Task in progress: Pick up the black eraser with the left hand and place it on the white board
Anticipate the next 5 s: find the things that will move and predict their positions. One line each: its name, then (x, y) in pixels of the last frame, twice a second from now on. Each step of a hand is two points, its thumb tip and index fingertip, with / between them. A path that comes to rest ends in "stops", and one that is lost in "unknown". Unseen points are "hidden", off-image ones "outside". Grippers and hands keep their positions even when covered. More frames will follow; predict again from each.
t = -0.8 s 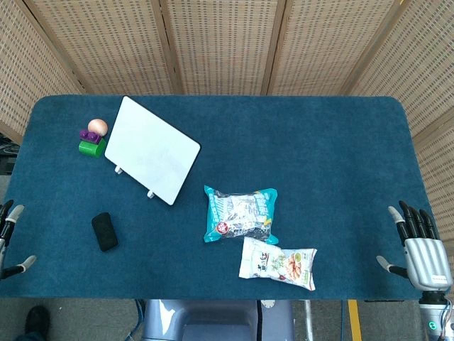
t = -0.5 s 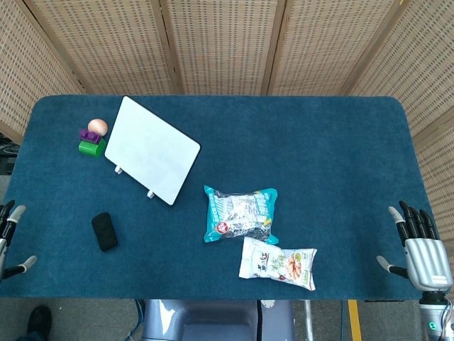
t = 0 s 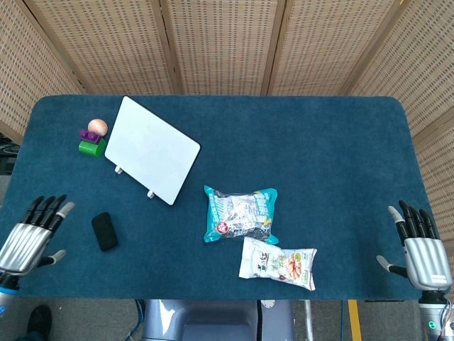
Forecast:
black eraser: (105, 232) (105, 232) (105, 232) (104, 232) (106, 216) (120, 183) (135, 160) (142, 154) stops
left robot hand: (65, 252)/(72, 204) (90, 252)/(109, 220) (98, 249)/(120, 223) (96, 245)/(115, 223) (101, 227)/(113, 207) (117, 195)/(122, 172) (134, 171)/(135, 149) (141, 166)/(142, 135) (143, 166)/(144, 123) (113, 165)/(109, 119) (71, 212)/(60, 162)

